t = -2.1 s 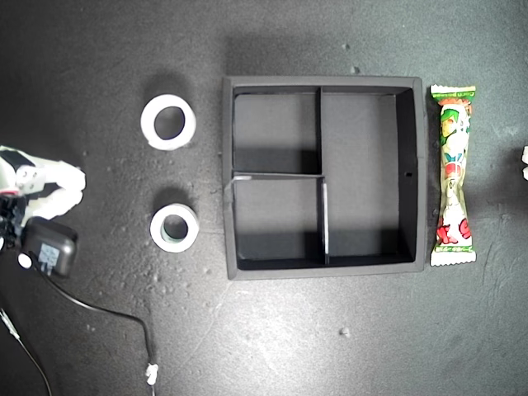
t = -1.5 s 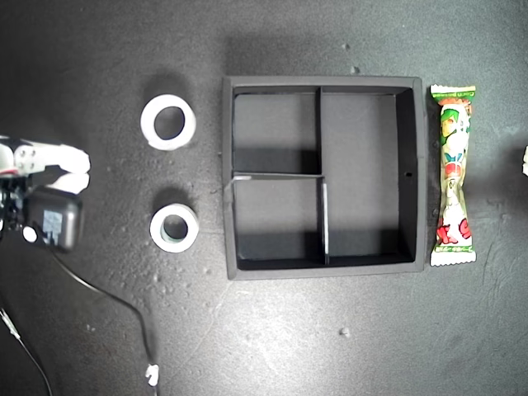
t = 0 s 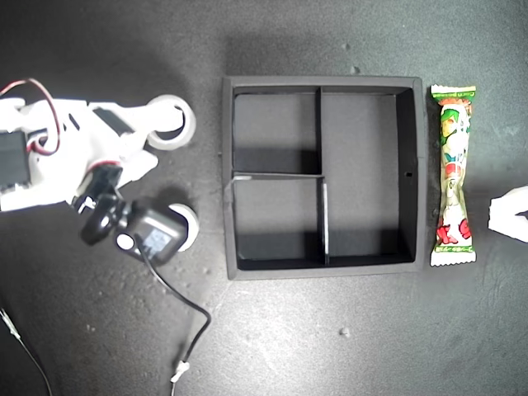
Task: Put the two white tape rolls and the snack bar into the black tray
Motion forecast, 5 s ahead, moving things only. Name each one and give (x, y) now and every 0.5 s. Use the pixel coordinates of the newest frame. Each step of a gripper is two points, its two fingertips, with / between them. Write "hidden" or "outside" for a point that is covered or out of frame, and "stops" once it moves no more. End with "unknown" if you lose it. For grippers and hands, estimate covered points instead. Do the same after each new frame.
large white tape roll: (168, 122) (164, 120) (243, 116) (275, 119) hidden hidden (271, 130) stops
green wrapped snack bar: (453, 175) (453, 175) (453, 175) (453, 175) (453, 175) (453, 175) (453, 175) (453, 175) (456, 173) (475, 177) (494, 185)
robot's left gripper: (155, 154)/(168, 130) (155, 143)/(158, 136) (221, 131)/(223, 128) (262, 145)/(265, 142) (272, 144)/(288, 124) (256, 161)/(271, 140) (133, 252)/(143, 233) (137, 268)/(148, 247) (143, 261)/(154, 239) (144, 263)/(155, 240) (151, 258)/(162, 237)
robot's right gripper: (484, 220)/(484, 219) (484, 208)/(484, 208) (485, 193)/(485, 193) (488, 207)/(488, 207) (490, 215)/(490, 214) (508, 207)/(508, 200) (524, 186)/(524, 185) (504, 199)/(486, 183) (474, 193)/(453, 179) (468, 173)/(466, 171) (497, 190)/(496, 187)

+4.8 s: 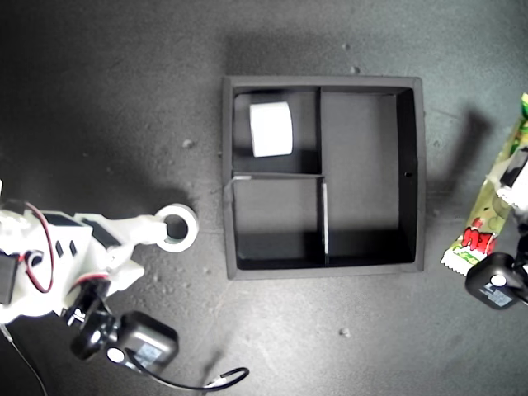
small white tape roll: (175, 228) (176, 228) (176, 228) (154, 217) (223, 238) (258, 245) (280, 238) (290, 233) stops
green wrapped snack bar: (499, 187) (485, 182) (483, 175) (444, 172) (394, 152) (378, 144) (363, 153) (351, 160) stops
robot's left gripper: (144, 263)/(156, 241) (162, 261)/(174, 240) (165, 259)/(175, 239) (155, 233)/(156, 230) (220, 252)/(222, 249) (247, 258)/(249, 256) (252, 260)/(266, 244) (174, 233)/(175, 232) (87, 210)/(87, 210) (85, 206)/(85, 205) (85, 203)/(85, 203)
robot's right gripper: (500, 192)/(498, 190) (483, 182)/(483, 179) (481, 172)/(481, 169) (434, 170)/(432, 168) (372, 138)/(370, 138) (367, 141)/(365, 141) (381, 136)/(359, 130) (435, 132)/(424, 124) (513, 144)/(513, 144) (508, 159)/(508, 159) (511, 164)/(511, 163)

